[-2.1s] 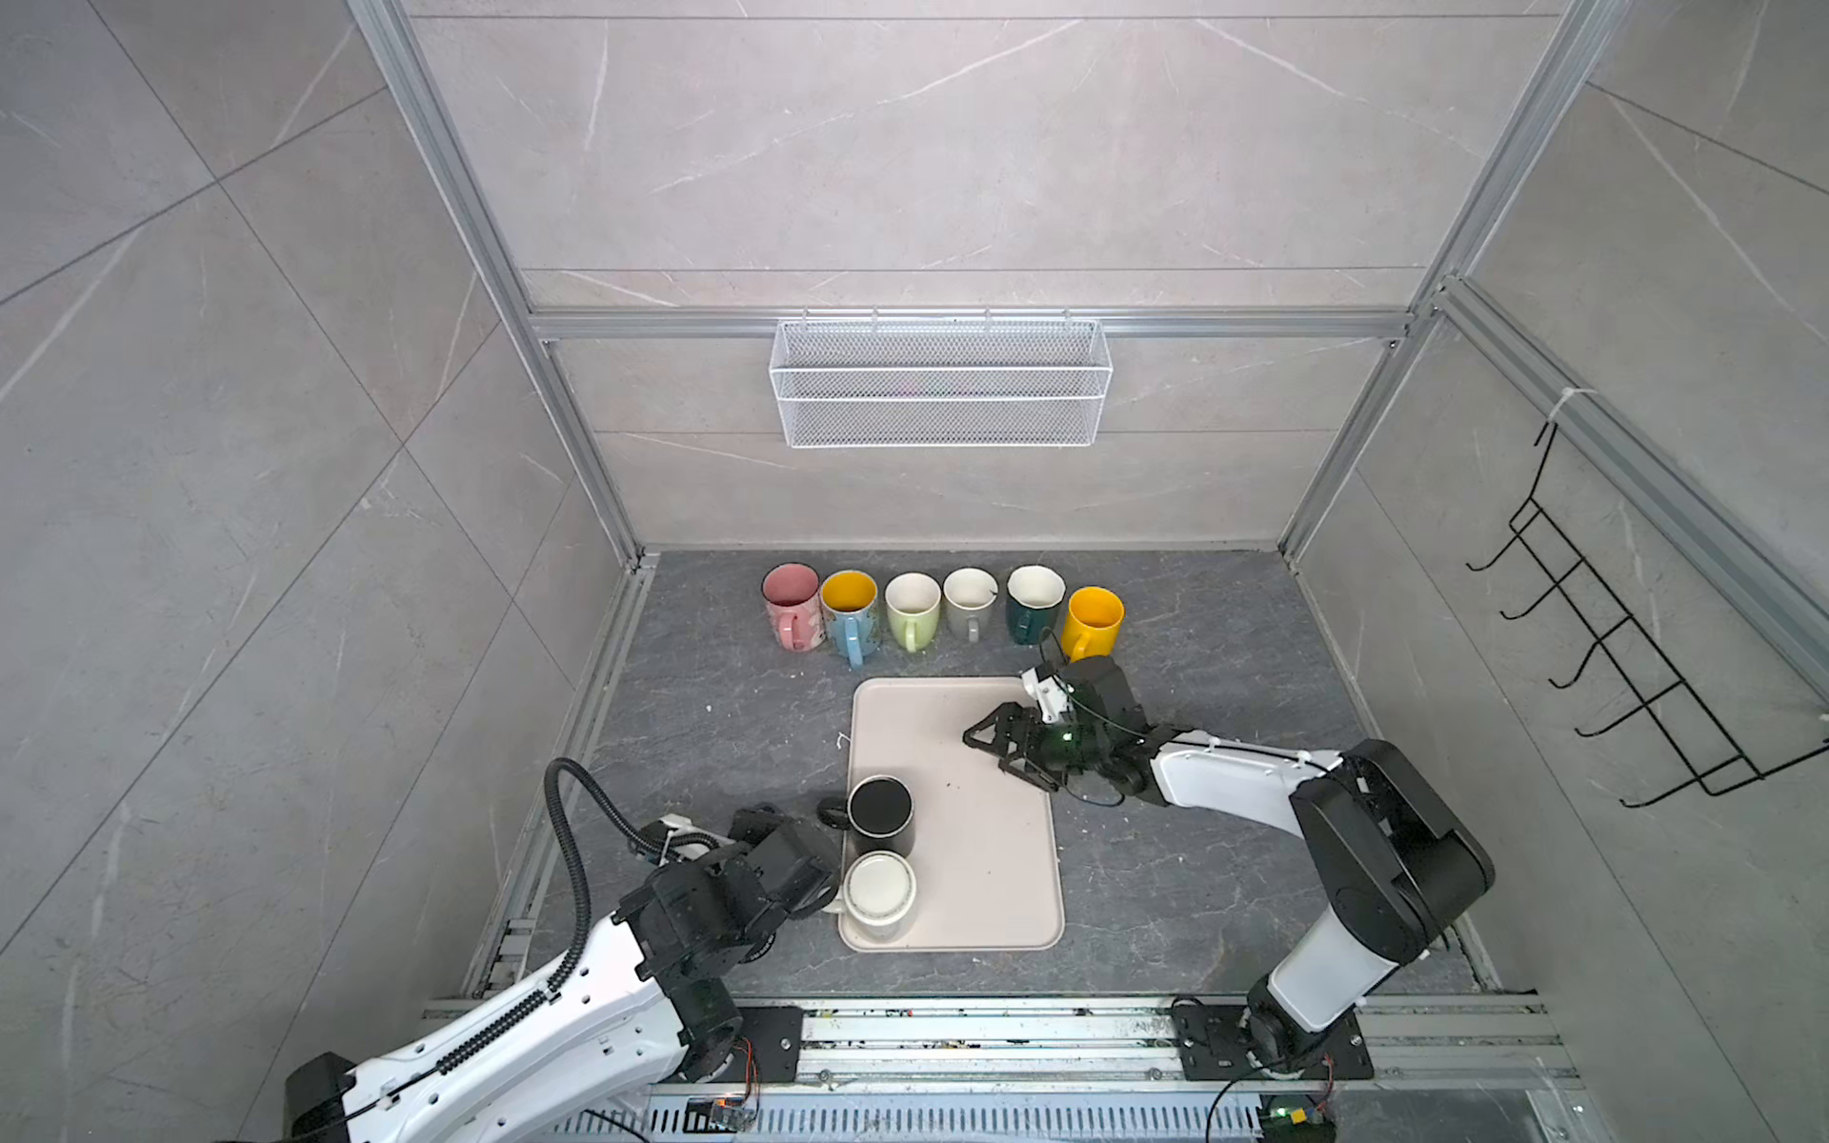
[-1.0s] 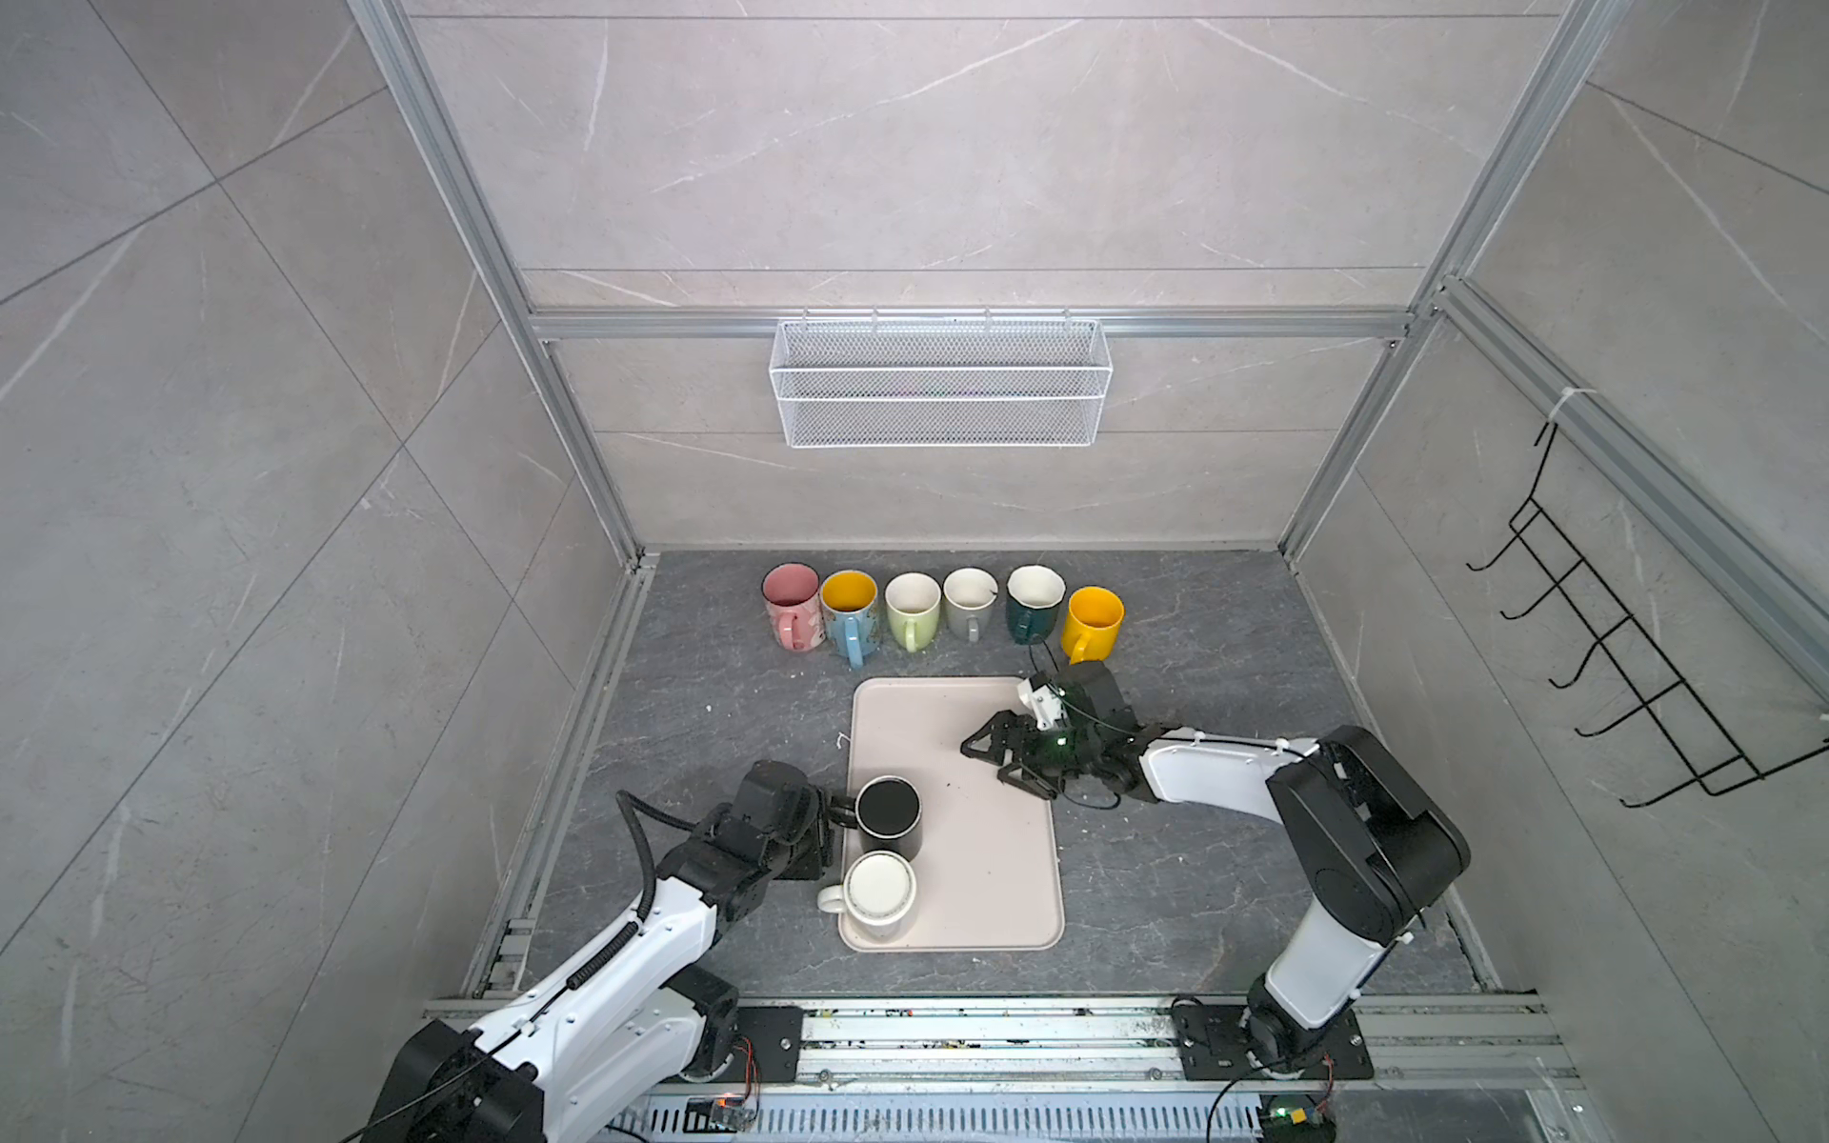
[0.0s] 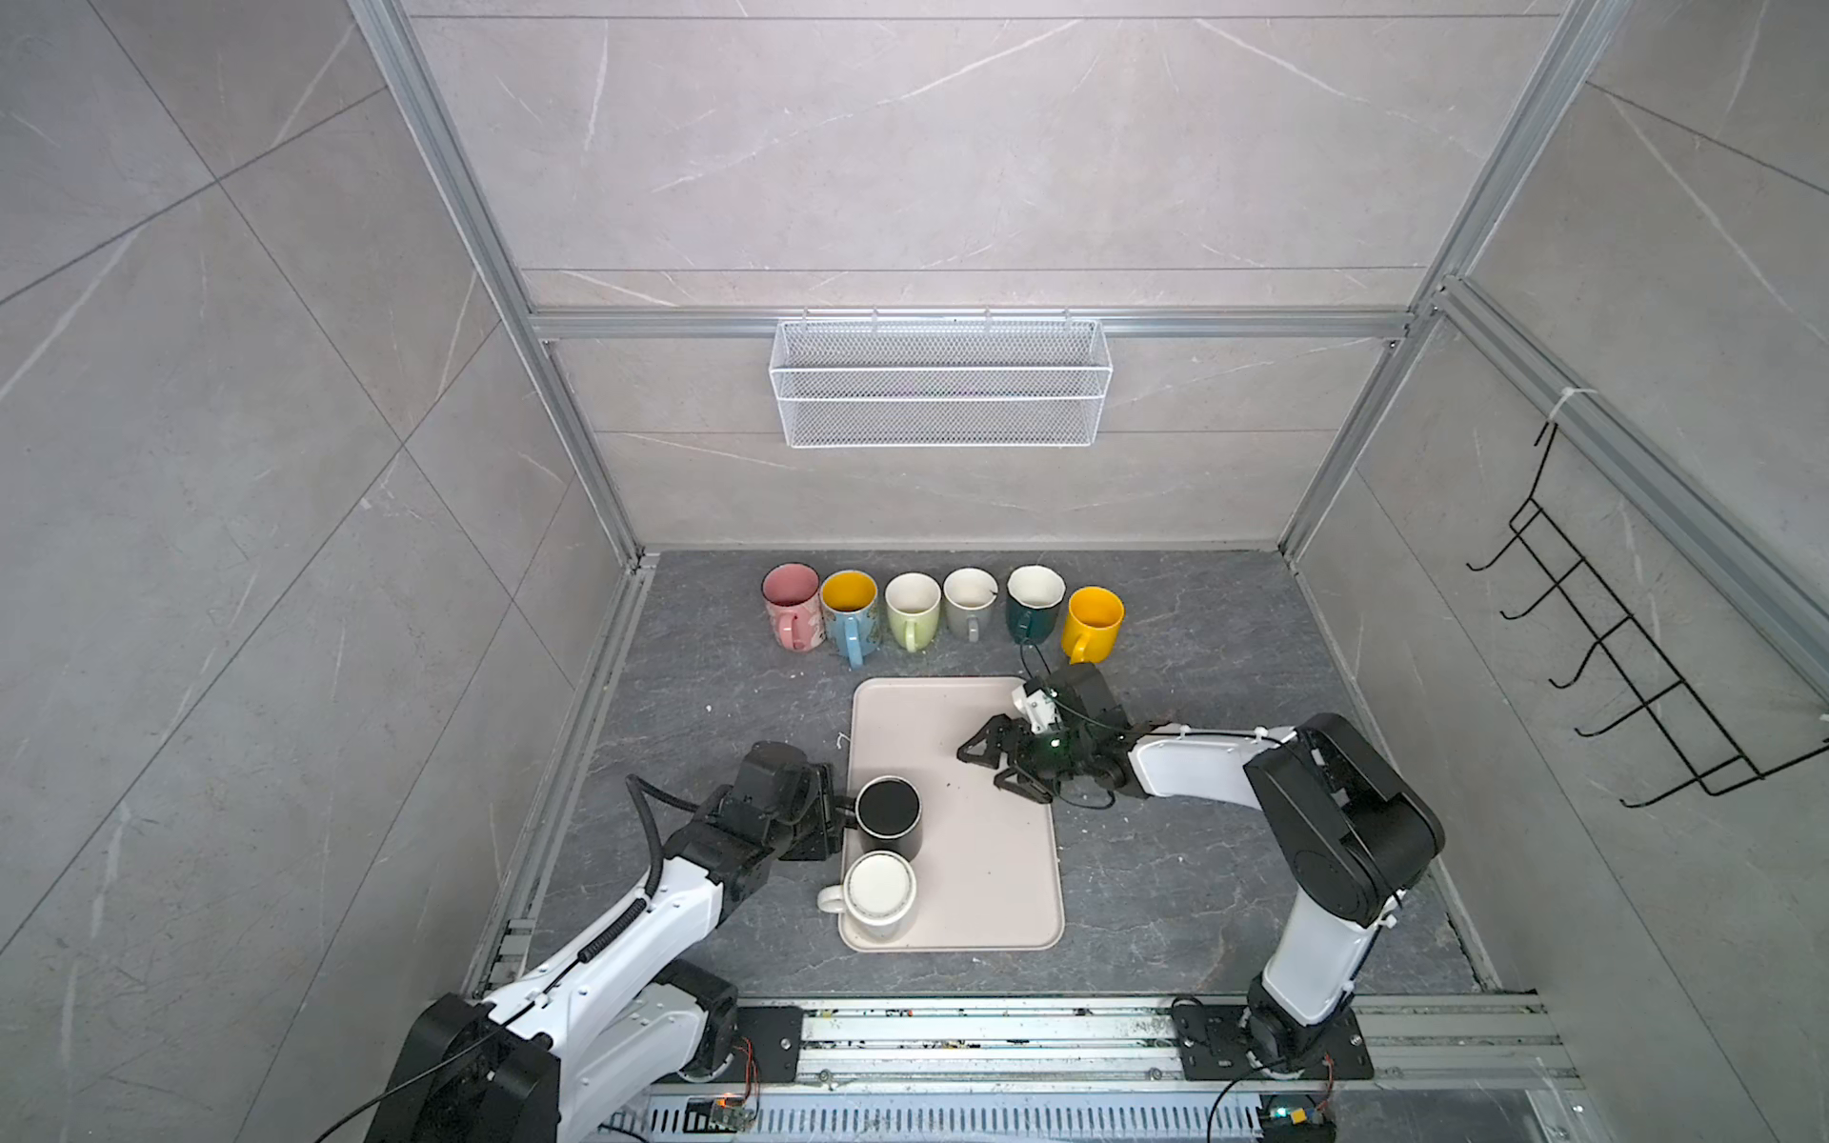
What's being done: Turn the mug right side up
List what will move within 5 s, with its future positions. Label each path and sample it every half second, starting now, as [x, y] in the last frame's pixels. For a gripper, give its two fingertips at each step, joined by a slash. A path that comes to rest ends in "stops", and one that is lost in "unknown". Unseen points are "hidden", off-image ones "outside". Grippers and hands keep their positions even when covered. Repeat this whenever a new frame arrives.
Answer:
black mug: [886, 817] [886, 817] [888, 815] [896, 810] [897, 797] [879, 765] [871, 737] [862, 727] [885, 728] [912, 706] [922, 680]
robot's left gripper: [850, 811]/[844, 768] [862, 801]/[857, 762] [864, 796]/[861, 768] [866, 788]/[865, 775] [869, 776]/[868, 765] [847, 738]/[849, 729] [856, 692]/[863, 688] [848, 704]/[857, 707] [885, 716]/[896, 723] [936, 712]/[946, 722] [952, 701]/[961, 709]
robot's right gripper: [958, 754]/[994, 780] [957, 754]/[993, 780] [957, 754]/[993, 779] [957, 754]/[992, 780] [956, 753]/[991, 779] [956, 753]/[991, 779] [957, 756]/[992, 781] [965, 743]/[1005, 759] [978, 719]/[1019, 733] [995, 700]/[1021, 711] [1005, 691]/[1028, 705]

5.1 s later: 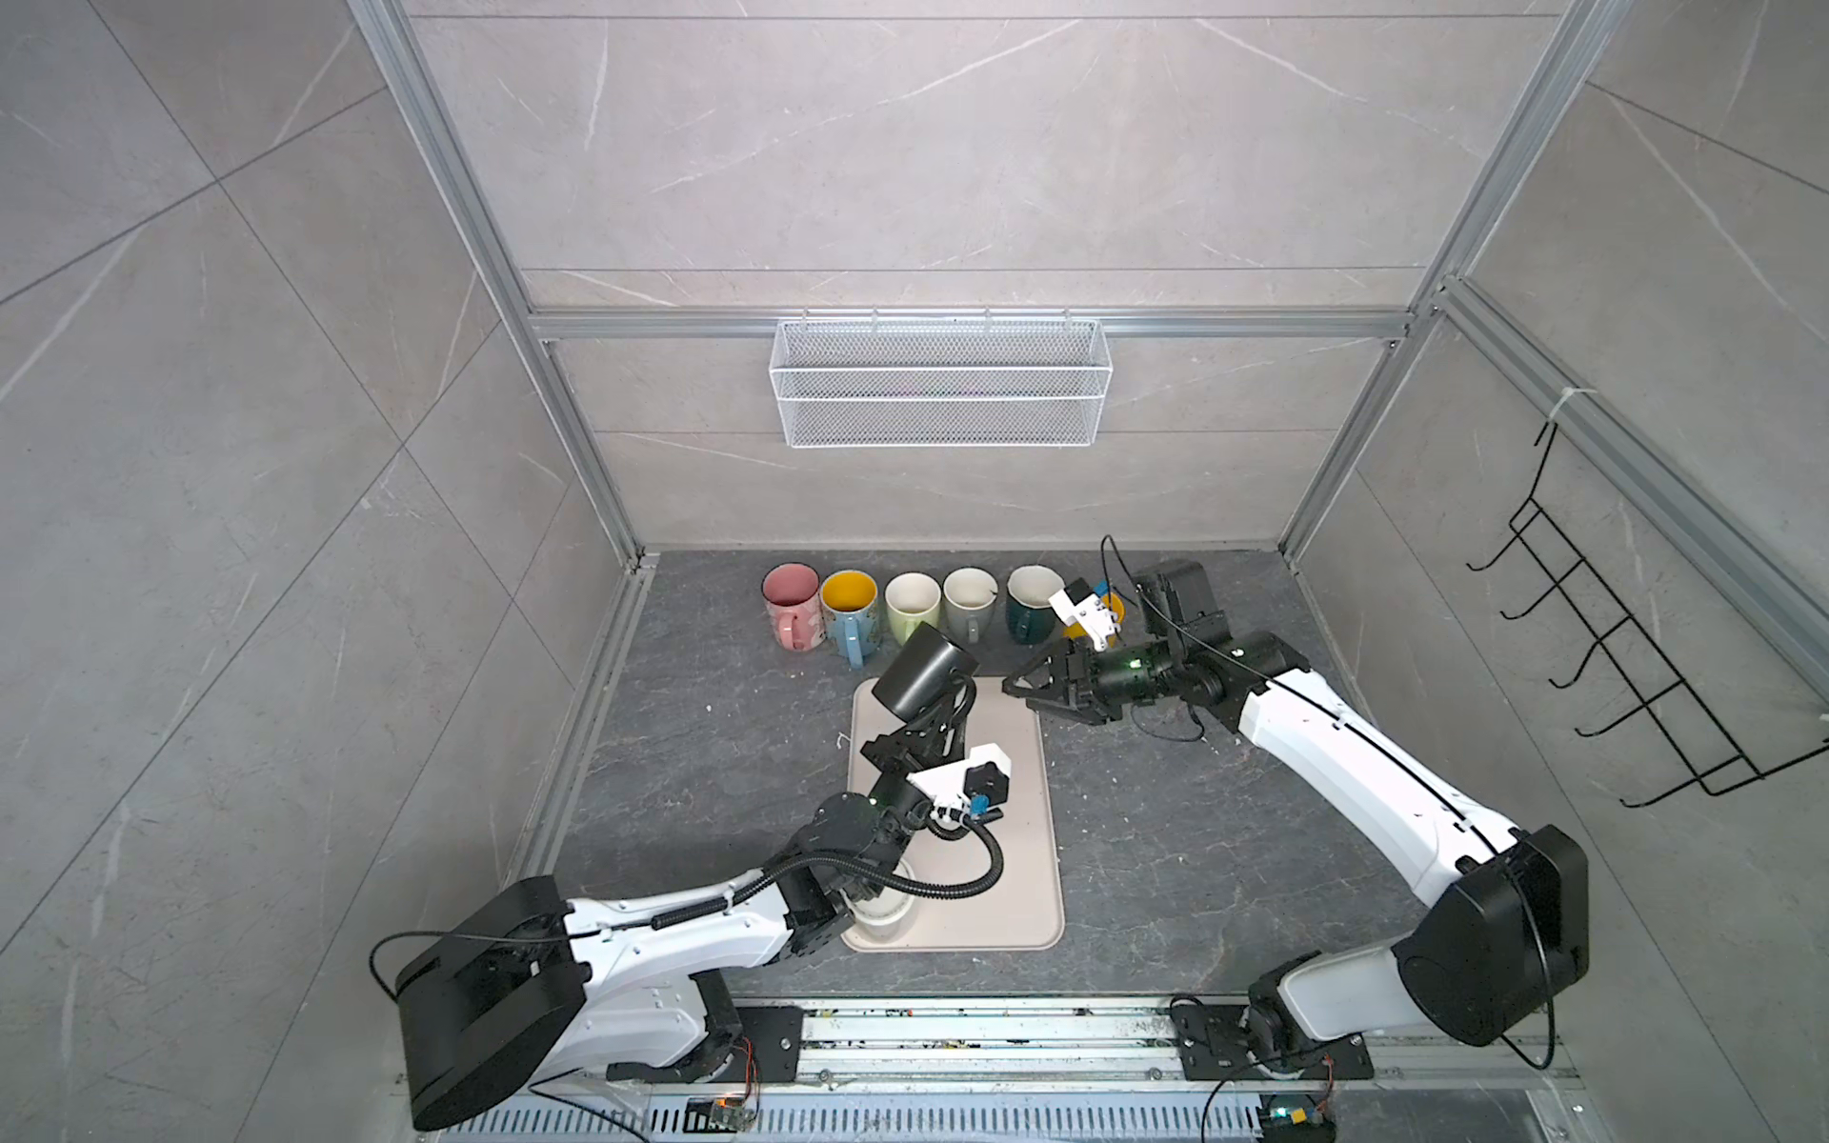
black mug: [923, 674] [947, 660] [965, 657] [977, 662] [983, 666] [983, 666] [990, 663] [1007, 643] [1008, 622] [955, 646] [855, 686]
robot's left gripper: [956, 697]/[964, 705] [986, 684]/[992, 690] [999, 688]/[1003, 694] [1018, 701]/[1020, 707] [1020, 703]/[1022, 708] [1018, 700]/[1021, 705] [1017, 692]/[1023, 707] [993, 679]/[1009, 704] [897, 660]/[943, 694] [790, 639]/[848, 648] [769, 669]/[811, 656]
robot's right gripper: [1004, 687]/[1026, 702] [1005, 662]/[1023, 677] [1010, 667]/[1024, 678] [1011, 681]/[1025, 692] [1012, 689]/[1021, 698] [1013, 693]/[1018, 698] [1018, 695]/[1024, 699] [1030, 678]/[1037, 682] [1046, 636]/[1054, 640] [974, 667]/[983, 667] [882, 701]/[892, 697]

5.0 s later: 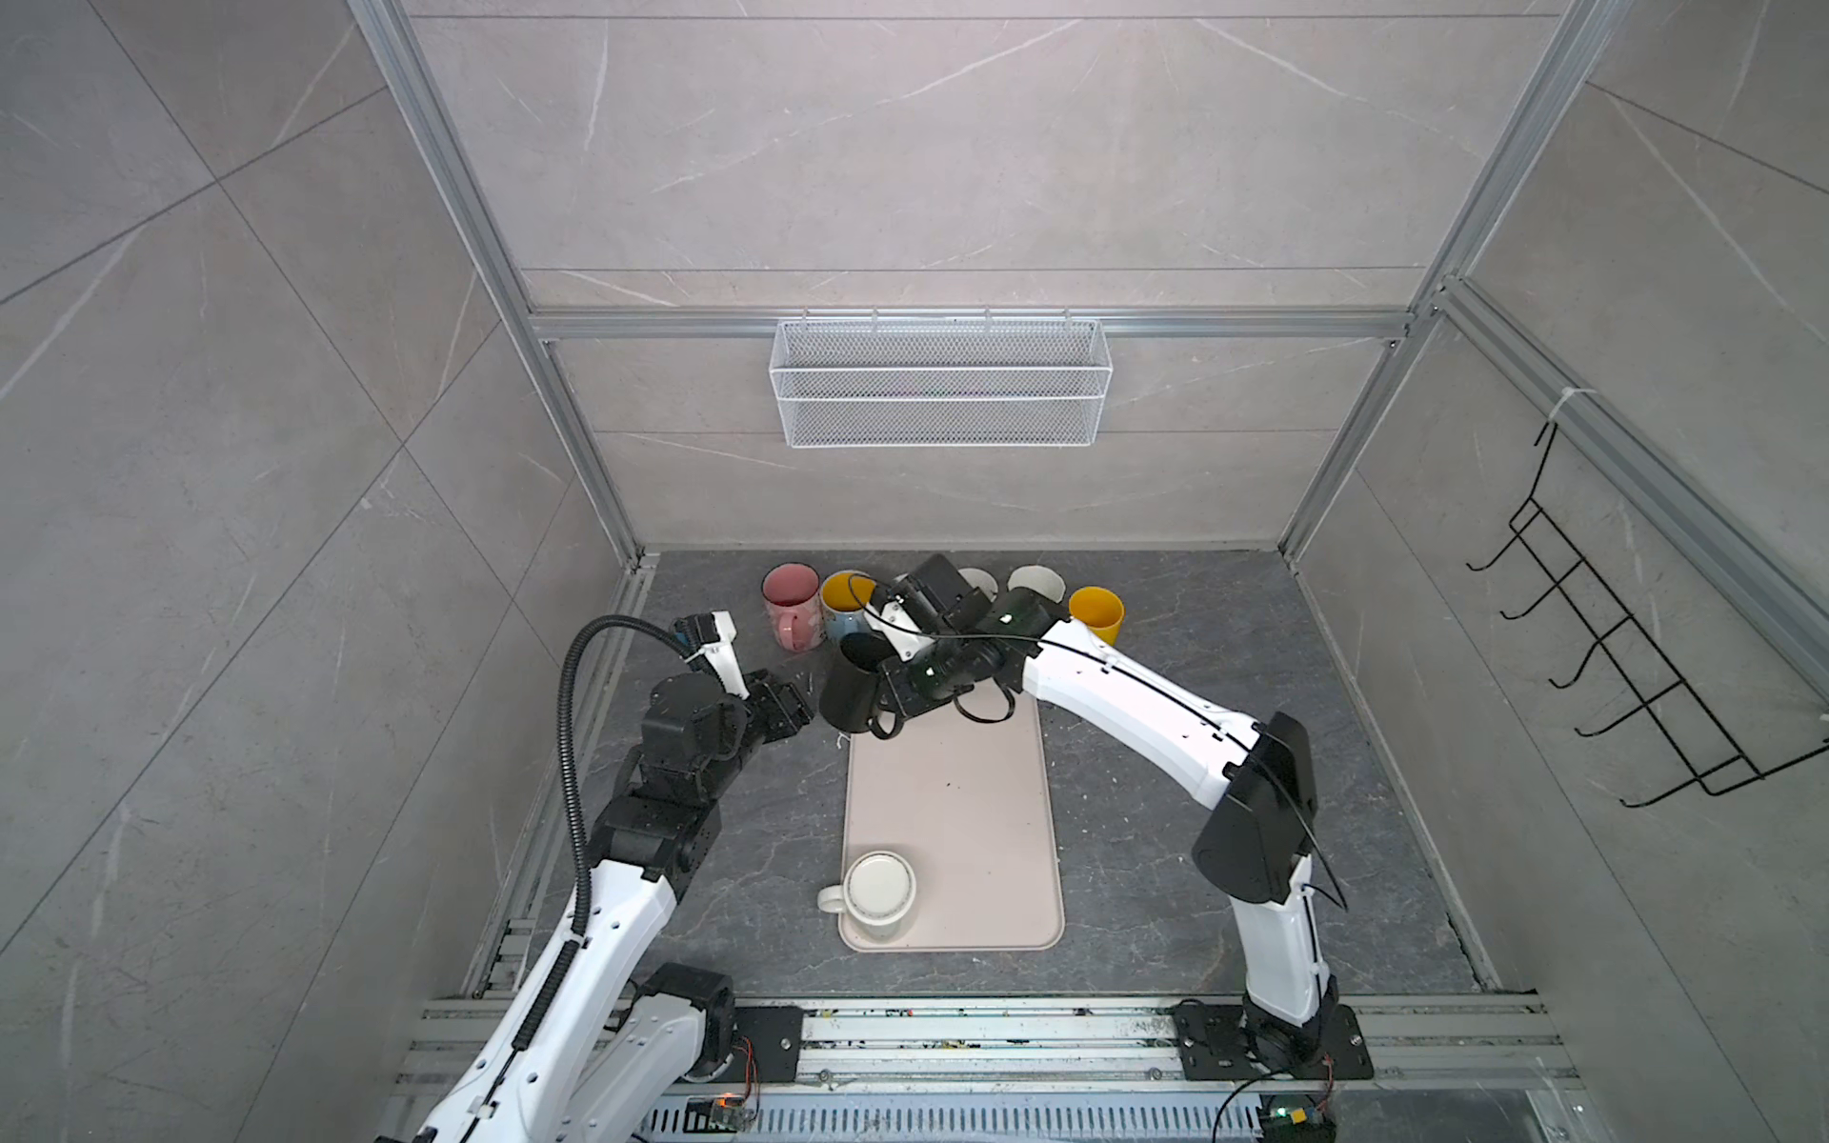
black mug: [855, 686] [820, 702] [809, 706] stops
robot's left gripper: [769, 669]/[811, 656] [745, 689]/[776, 667] [737, 703]/[769, 682] [740, 712]/[770, 692] [740, 713]/[770, 693] [740, 713]/[770, 693] [741, 716]/[771, 696] [740, 717]/[771, 697] [733, 723]/[765, 702] [735, 722]/[765, 701] [760, 734]/[787, 711]
robot's right gripper: [882, 701]/[892, 697] [837, 724]/[847, 717] [824, 720]/[834, 713] [825, 722]/[836, 716] [822, 713]/[832, 708] [822, 714]/[832, 708] [812, 712]/[830, 703] [801, 713]/[833, 697] [794, 699]/[844, 676] [843, 696]/[899, 672] [948, 641]/[1001, 652]

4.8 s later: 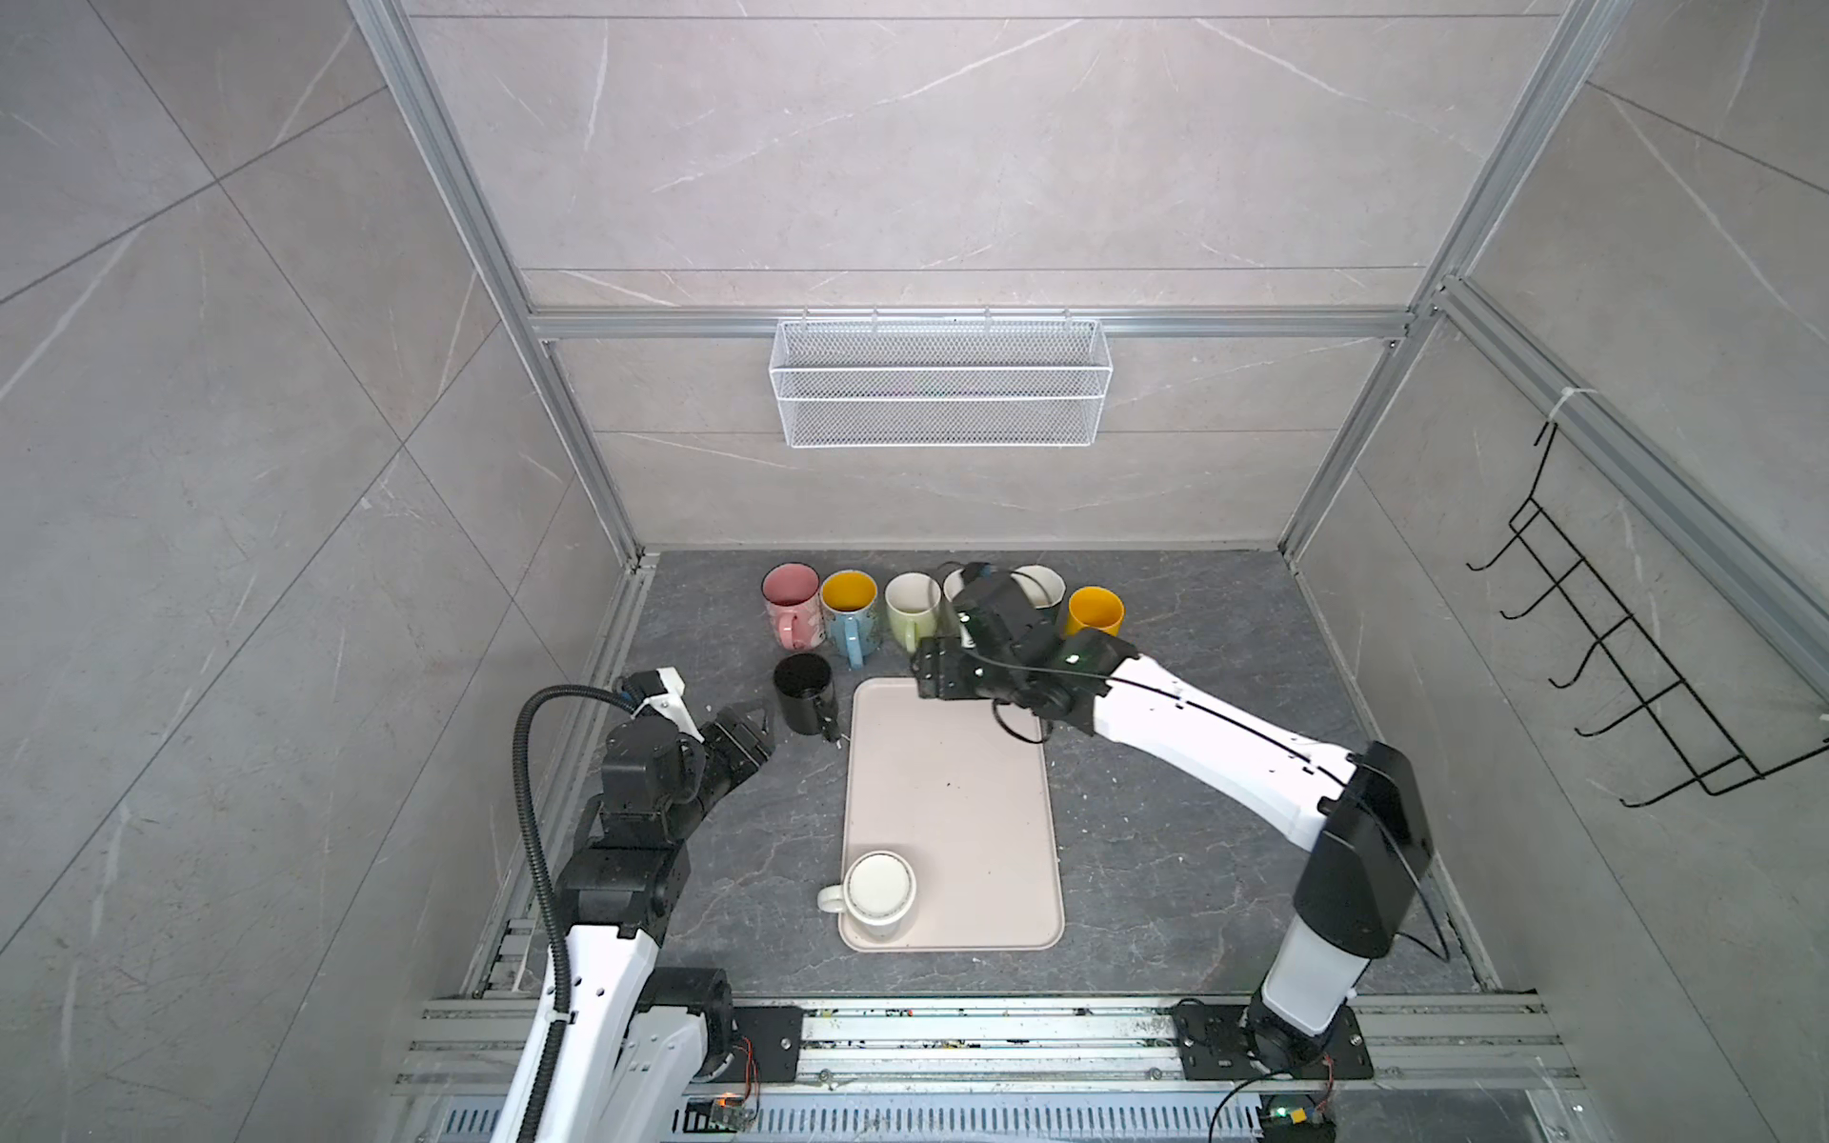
robot's left gripper: [742, 725]/[770, 704] [796, 764]/[822, 734] [818, 840]/[832, 795] [819, 871]/[832, 818] [831, 904]/[846, 849] [846, 916]/[860, 864] [855, 907]/[866, 865] [856, 906]/[866, 869] [864, 897]/[872, 863] [871, 884]/[875, 865] [864, 856]/[866, 845]
robot's right gripper: [912, 665]/[968, 664] [968, 626]/[1022, 640] [988, 649]/[1043, 663] [987, 647]/[1040, 661] [979, 656]/[1032, 670] [970, 661]/[1022, 675] stops

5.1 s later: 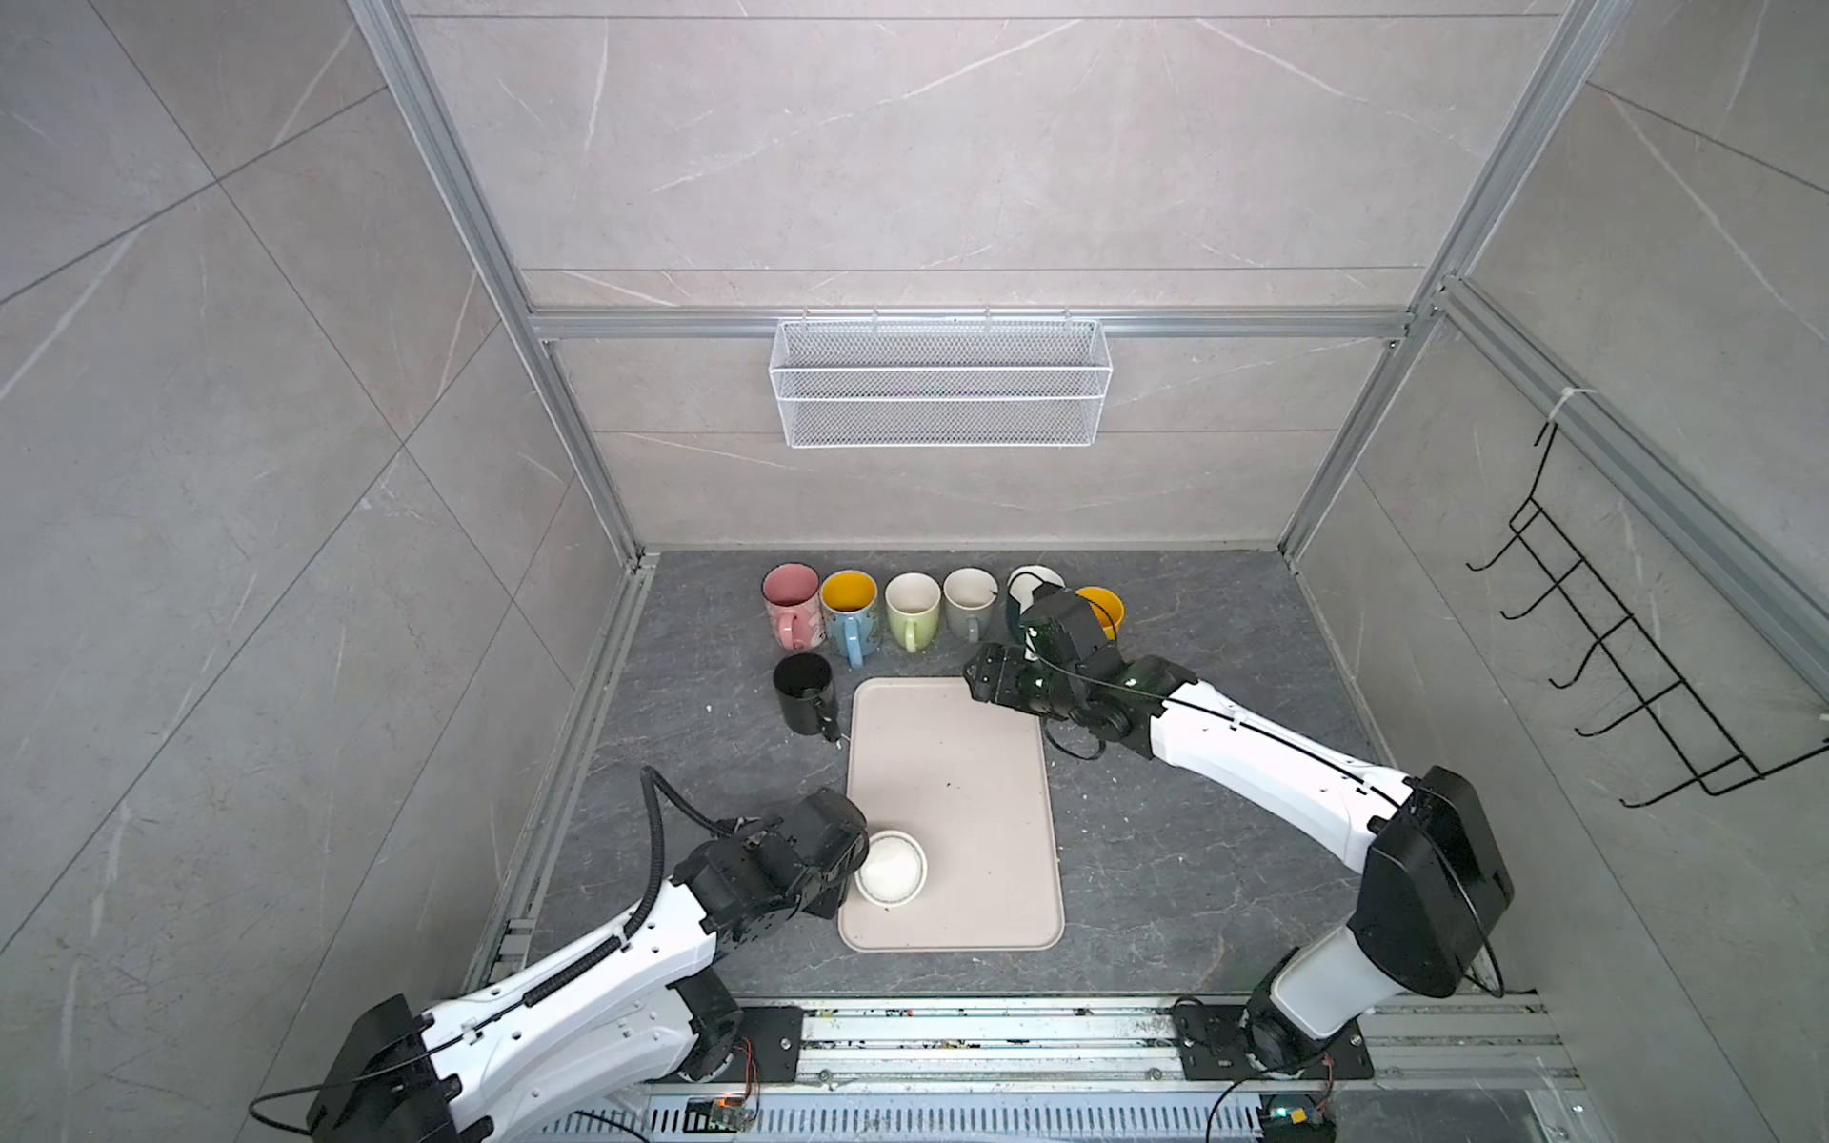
white mug with red interior: [889, 869] [899, 808] [920, 752] [920, 714] [952, 672] [968, 653] [984, 647] [991, 649] [987, 648] [977, 646] [972, 649]
robot's left gripper: [857, 846]/[859, 835] [885, 750]/[893, 745] [907, 717]/[917, 721] [928, 702]/[938, 710] [981, 673]/[990, 682] [997, 662]/[1004, 668] [1033, 669]/[1035, 675] [1045, 677]/[1047, 682] [1040, 674]/[1042, 678] [1031, 670]/[1033, 674] [1025, 671]/[1027, 675]
robot's right gripper: [965, 670]/[1017, 683] [964, 671]/[1011, 683] [982, 664]/[1024, 673] [991, 669]/[1028, 674] [1010, 654]/[1047, 659] [1054, 626]/[1088, 632] [1020, 638]/[1047, 643] [1023, 654]/[1047, 657] [1022, 659]/[1040, 662] [1019, 660]/[1026, 664] [1015, 663]/[1020, 666]

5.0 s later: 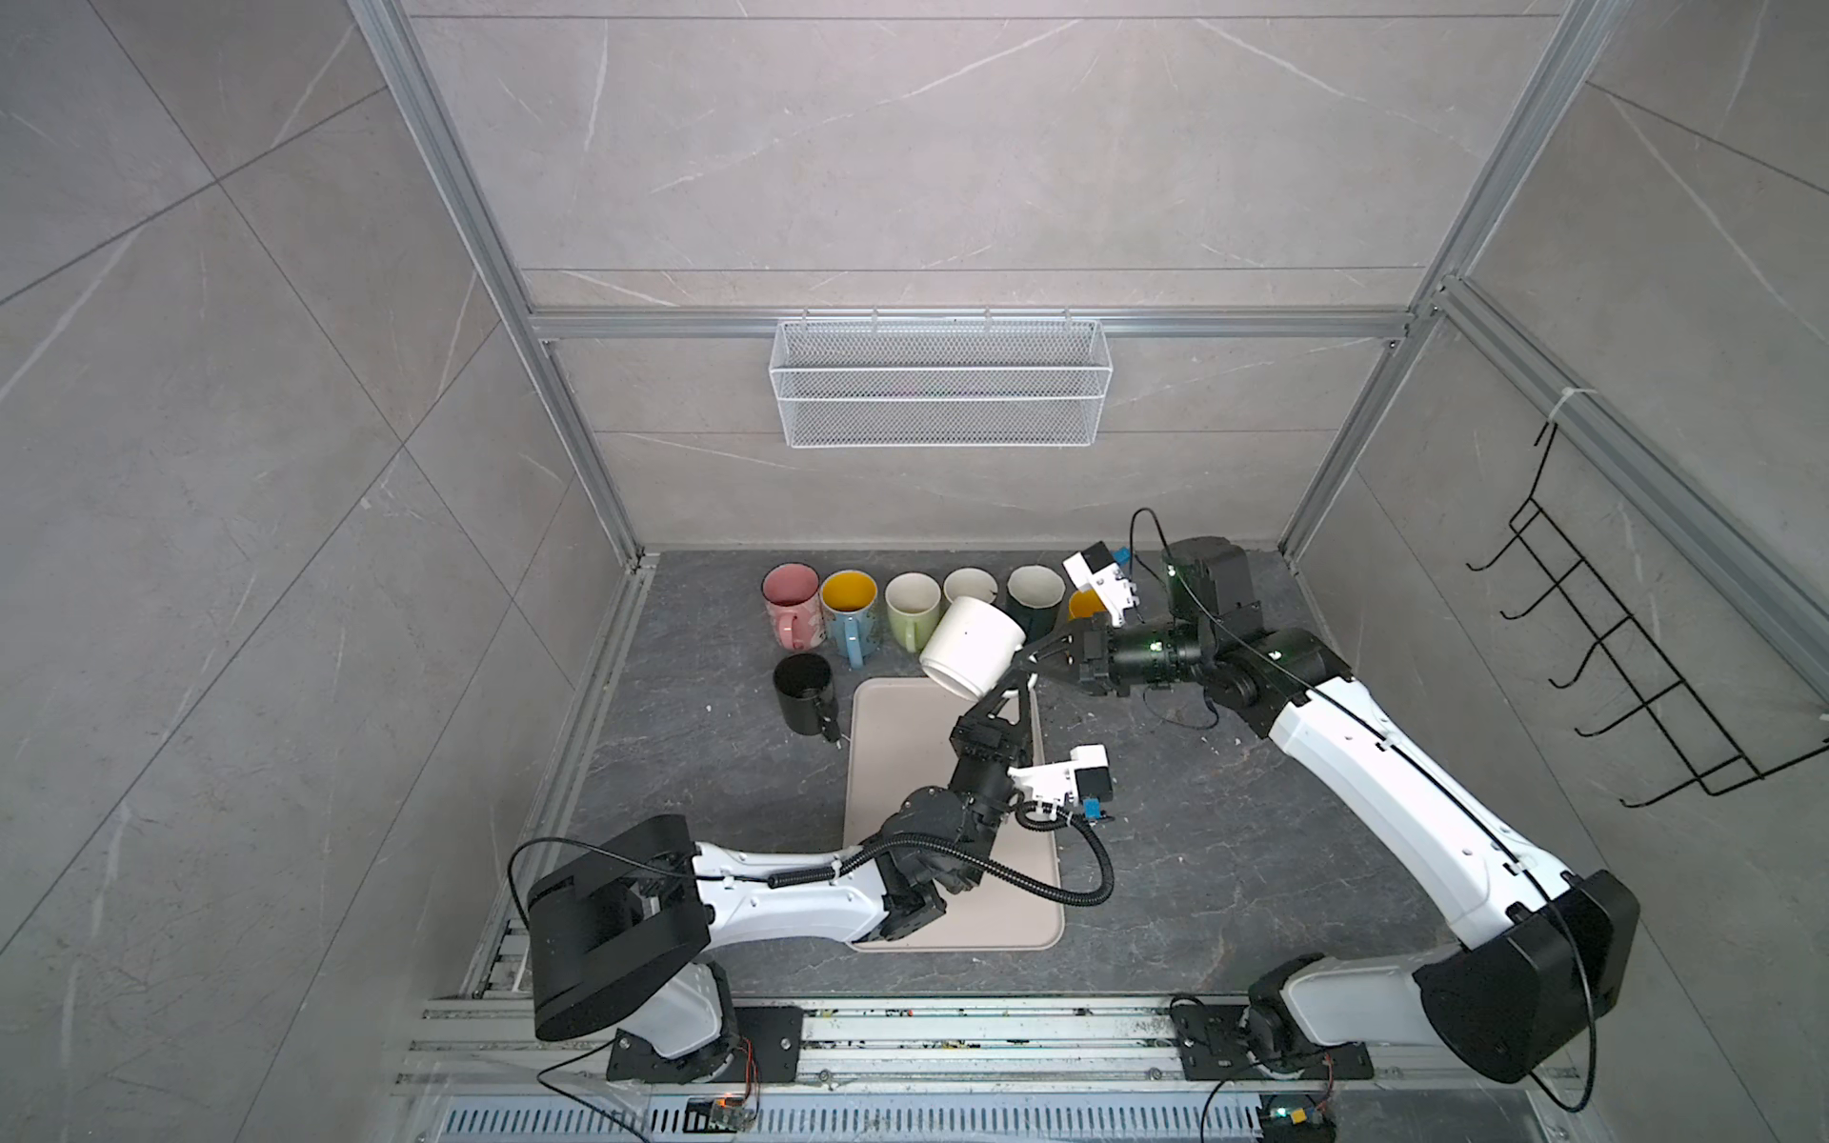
white mug with red interior: [972, 649] [977, 660] [974, 669] [969, 672] [992, 652] [1015, 640] [1047, 663] [1086, 690] [1107, 712] [1115, 726] [1100, 717]
robot's left gripper: [1025, 671]/[1027, 675] [1029, 679]/[1032, 687] [1033, 678]/[1036, 690] [1032, 679]/[1035, 693] [1040, 690]/[1045, 704] [1025, 688]/[1037, 708] [857, 630]/[897, 645] [816, 668]/[853, 672] [786, 664]/[816, 655] stops
robot's right gripper: [1015, 663]/[1020, 666] [1019, 672]/[1024, 676] [1016, 678]/[1021, 682] [1013, 677]/[1018, 681] [1027, 657]/[1032, 663] [1049, 646]/[1054, 652] [1072, 663]/[1079, 667] [1114, 684]/[1123, 687] [1148, 729]/[1159, 731] [1132, 730]/[1143, 730] [1111, 724]/[1122, 723]

